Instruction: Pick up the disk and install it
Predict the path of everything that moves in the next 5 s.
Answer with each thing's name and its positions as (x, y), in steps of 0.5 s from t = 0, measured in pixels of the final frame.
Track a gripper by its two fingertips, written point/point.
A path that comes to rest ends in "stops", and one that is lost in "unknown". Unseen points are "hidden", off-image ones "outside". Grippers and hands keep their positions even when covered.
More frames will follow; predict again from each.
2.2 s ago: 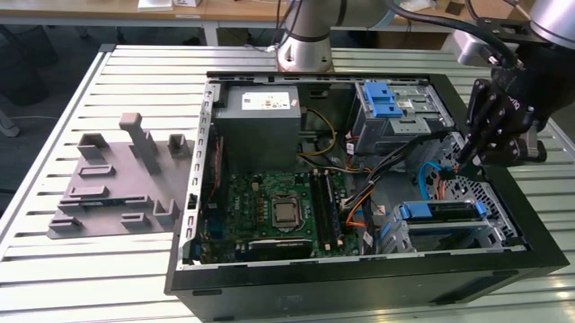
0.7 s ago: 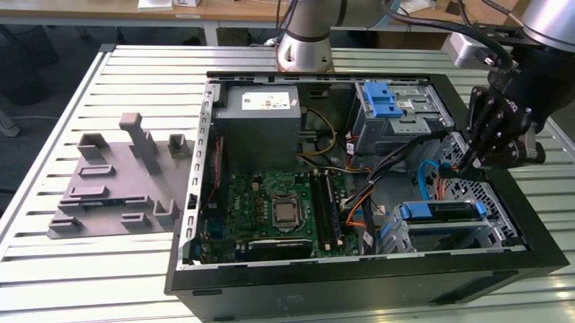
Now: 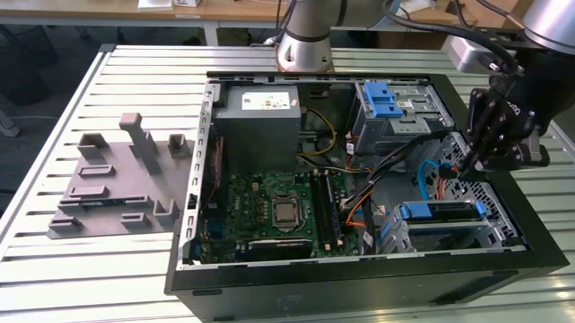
gripper: (469, 172)/(471, 176) (469, 175)/(471, 179) (469, 177)/(471, 181) (466, 179)/(468, 183) (465, 183)/(467, 187) (466, 186)/(469, 190) (466, 188)/(468, 193) (464, 191)/(467, 195) (464, 193)/(466, 197) stops

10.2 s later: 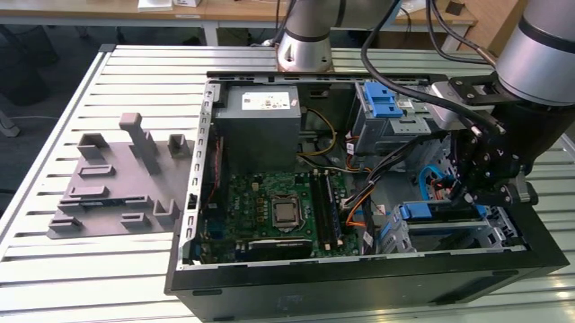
gripper: (459, 200)/(461, 204) (459, 201)/(461, 205) (458, 201)/(461, 206) (458, 198)/(463, 207) (460, 196)/(465, 205) (463, 199)/(464, 200) (463, 199)/(463, 199) (463, 199)/(464, 199) (464, 198)/(464, 199) (465, 197)/(466, 197) (468, 194)/(468, 194)

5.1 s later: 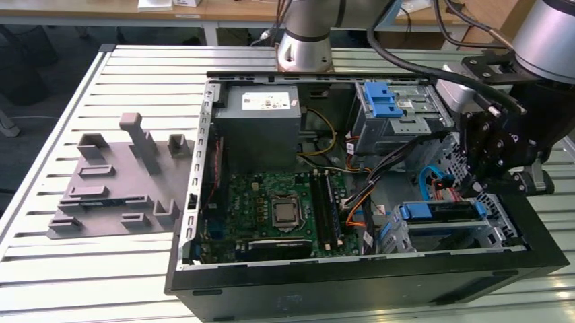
gripper: (468, 193)/(469, 194) (468, 191)/(469, 191) (465, 189)/(466, 190) (460, 189)/(460, 189) (459, 187)/(459, 188) (459, 185)/(459, 185) (458, 182)/(458, 182) (456, 180)/(457, 180) (455, 178)/(455, 178) (452, 174)/(454, 178) (449, 173)/(454, 181)

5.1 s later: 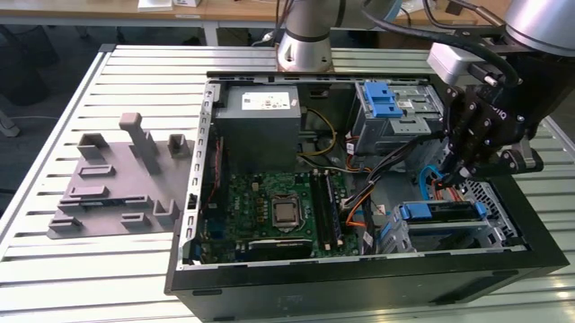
gripper: (448, 172)/(455, 182) (447, 174)/(453, 183) (446, 175)/(452, 184) (445, 176)/(450, 185) (445, 179)/(448, 183) (444, 181)/(446, 185) (443, 181)/(446, 185) (443, 182)/(446, 186) (444, 186)/(446, 190) (444, 188)/(446, 191) (444, 192)/(446, 196)

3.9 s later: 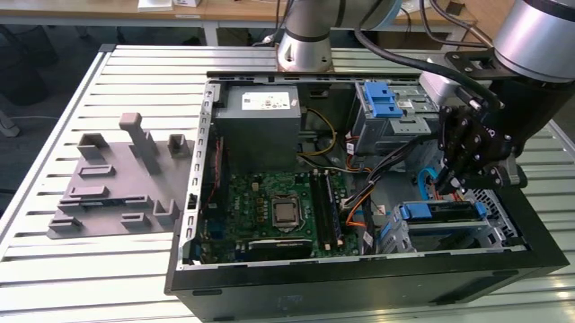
gripper: (444, 186)/(446, 189) (444, 187)/(446, 191) (444, 191)/(446, 195) (444, 194)/(446, 198) (443, 194)/(445, 198) (445, 198)/(447, 202) stops

